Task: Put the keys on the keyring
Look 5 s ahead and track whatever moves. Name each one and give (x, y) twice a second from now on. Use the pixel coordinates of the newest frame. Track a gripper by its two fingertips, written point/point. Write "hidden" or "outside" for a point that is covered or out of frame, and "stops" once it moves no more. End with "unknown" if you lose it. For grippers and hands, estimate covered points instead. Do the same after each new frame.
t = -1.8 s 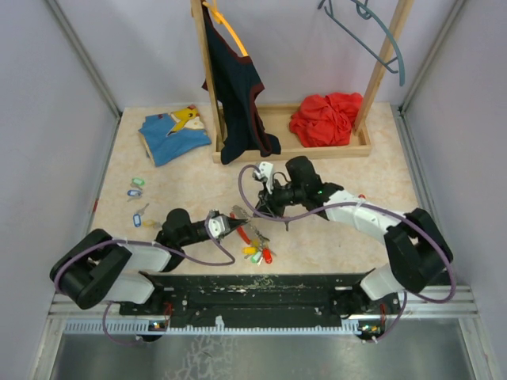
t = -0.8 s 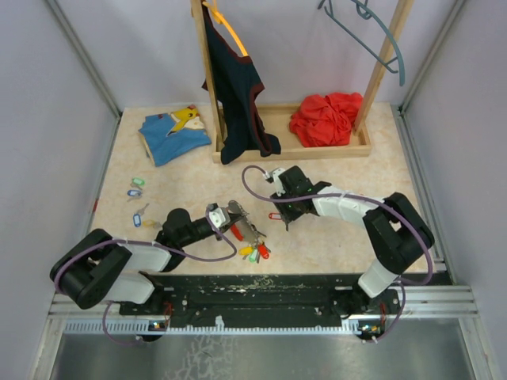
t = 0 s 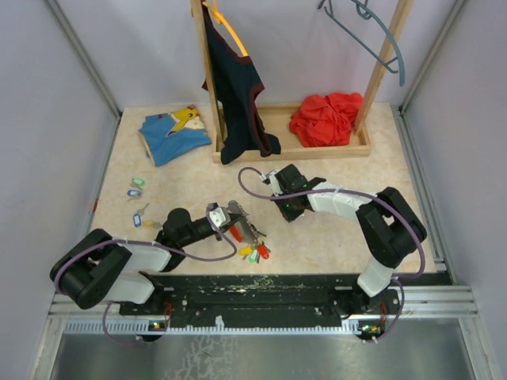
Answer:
key with red tag: hidden (288, 221) (287, 224) hidden hidden hidden (276, 219) (276, 219) (276, 220) (276, 218) (272, 214)
robot's right gripper: (286, 218)/(286, 218) (280, 216)/(280, 215) (279, 223)/(283, 219) (281, 225)/(284, 222) (283, 221)/(284, 221) (281, 215)/(281, 215) (281, 222)/(281, 221) (281, 223)/(284, 221) (279, 222)/(281, 221) (279, 223)/(279, 223) (273, 211)/(273, 211)

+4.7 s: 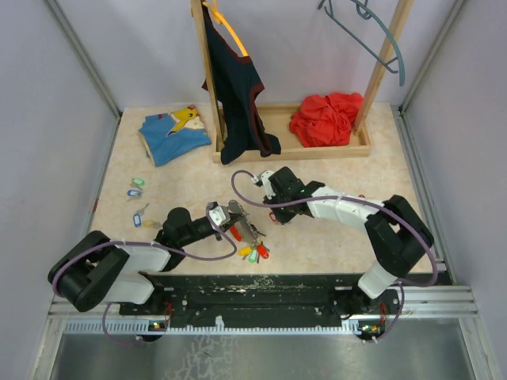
key with red tag: (276, 218) (269, 211) (262, 213) (255, 220) stops
robot's right gripper: (278, 218)/(278, 218) (268, 208)/(268, 207) (259, 210)/(259, 210) (253, 220)/(253, 220) stops

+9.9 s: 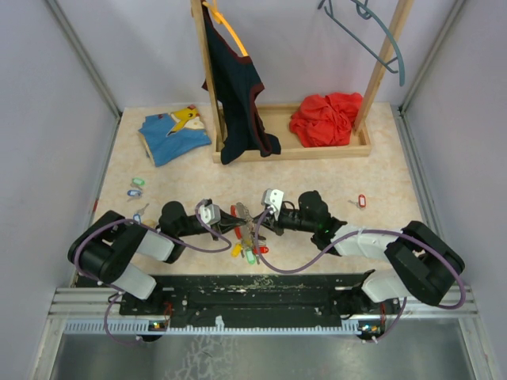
robot's left gripper: (247, 222)/(247, 222) (247, 224)/(247, 224) (247, 225)/(247, 225) (247, 225)/(247, 225) (248, 221)/(248, 221) (246, 218)/(246, 218) (243, 215)/(243, 215) (239, 208)/(241, 213) (240, 209)/(244, 225) (245, 214)/(247, 225) (250, 220)/(250, 224)

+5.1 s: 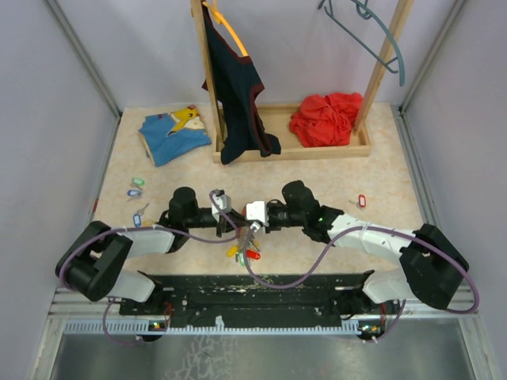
robot's left gripper: (250, 222)/(250, 223) (250, 222)/(250, 222) (247, 221)/(247, 221) (246, 217)/(246, 217) (246, 217)/(246, 217) (246, 217)/(246, 217) (245, 217)/(245, 217) (243, 212)/(245, 218) (244, 213)/(247, 223) (248, 219)/(248, 219) (248, 218)/(248, 218)

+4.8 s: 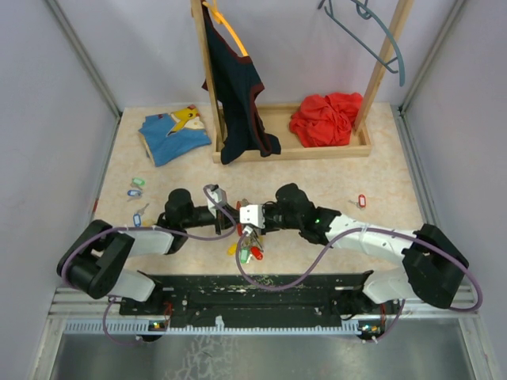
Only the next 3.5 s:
red-handled keyring with tagged keys: (246, 230) (246, 230) (245, 230) (255, 212) (272, 193) (283, 186) stops
key with red tag: (254, 234) (254, 235) (253, 235) (266, 214) (286, 196) (303, 192) stops
robot's left gripper: (248, 218)/(248, 218) (247, 218)/(247, 218) (245, 212)/(246, 216) (220, 190)/(233, 201) (198, 186)/(220, 194) (179, 186)/(200, 183) (157, 189)/(180, 187) (152, 192)/(178, 194)
robot's right gripper: (251, 217)/(251, 216) (249, 220)/(249, 220) (249, 218)/(249, 218) (262, 187)/(262, 187) (302, 182)/(303, 182) (308, 186)/(327, 185) (330, 185)/(355, 184) (329, 191)/(354, 189)

